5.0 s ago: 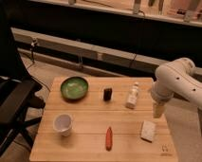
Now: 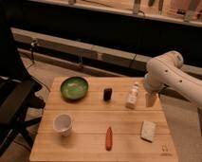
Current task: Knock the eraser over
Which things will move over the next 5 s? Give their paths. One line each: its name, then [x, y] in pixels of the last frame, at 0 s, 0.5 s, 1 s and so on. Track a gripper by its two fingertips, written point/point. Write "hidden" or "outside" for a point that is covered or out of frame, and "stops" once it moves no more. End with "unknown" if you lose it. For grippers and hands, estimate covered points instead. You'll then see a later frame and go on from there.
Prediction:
robot's right gripper: [147, 107]/[141, 86] [146, 106]/[139, 85] [145, 104]/[138, 84] [143, 104]/[136, 83] [142, 103]/[134, 82] [140, 101]/[133, 81] [139, 101]/[131, 81] [138, 100]/[130, 80] [136, 99]/[128, 80] [135, 98]/[127, 81] [131, 93]/[127, 86]

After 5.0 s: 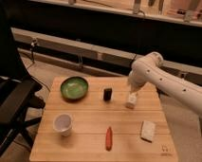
robot's right gripper: [131, 93]/[127, 86] [128, 89]/[127, 88] [126, 89]/[126, 88] [125, 89]/[124, 87] [124, 88]/[123, 87] [122, 88]/[122, 87] [121, 88]/[120, 87] [119, 88]/[119, 87] [118, 88]/[117, 87] [116, 88]/[116, 87] [115, 88]/[114, 87]

